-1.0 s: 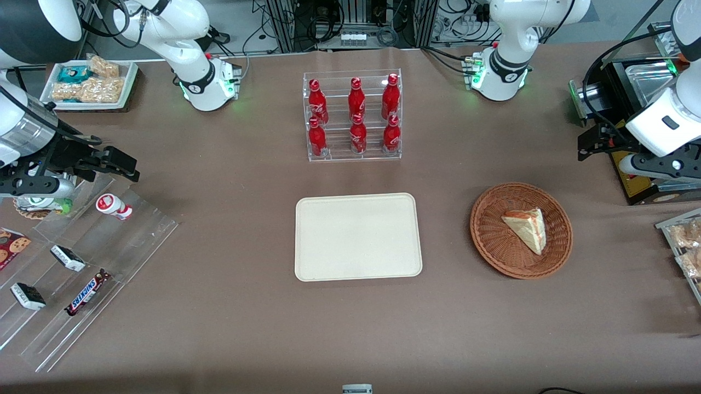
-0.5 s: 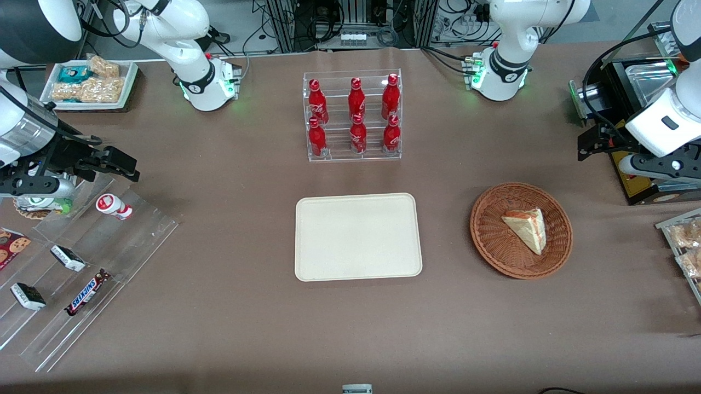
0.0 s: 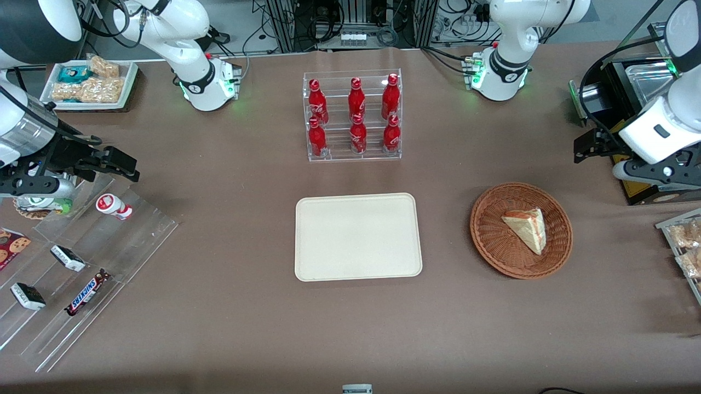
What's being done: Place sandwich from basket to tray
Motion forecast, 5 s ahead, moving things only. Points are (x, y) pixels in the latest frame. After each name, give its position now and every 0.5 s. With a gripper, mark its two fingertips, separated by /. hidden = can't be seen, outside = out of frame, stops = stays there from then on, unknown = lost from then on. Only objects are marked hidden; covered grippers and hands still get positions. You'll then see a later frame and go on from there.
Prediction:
triangular sandwich: (528, 229) (528, 229) (528, 229) (528, 229) (528, 229) (530, 231) (489, 234) (407, 241) (373, 242) (363, 240) (353, 239)
gripper: (577, 159)/(622, 165) (547, 185)/(585, 191) (526, 203)/(558, 201) (527, 223)/(547, 204) (521, 228)/(538, 210) (529, 224)/(533, 219) (489, 225)/(493, 223) (403, 229)/(408, 228) (355, 226)/(360, 226) (345, 228)/(361, 226) (367, 223)/(401, 216)

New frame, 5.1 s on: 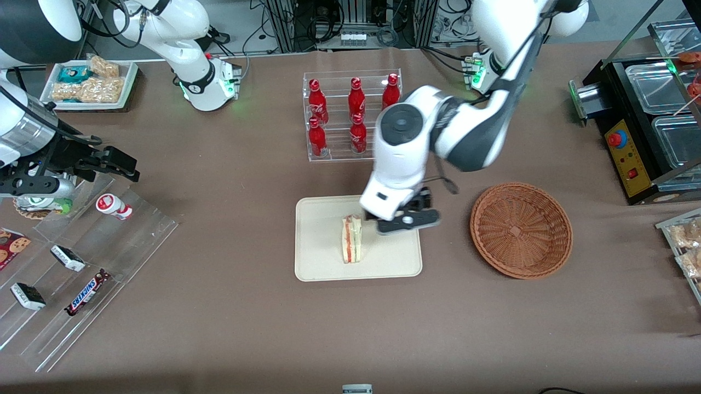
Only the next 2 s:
gripper: (377, 223)/(412, 215) (457, 227)/(494, 220) (528, 206)/(568, 203) (566, 174)/(610, 176) (593, 161)/(640, 162)

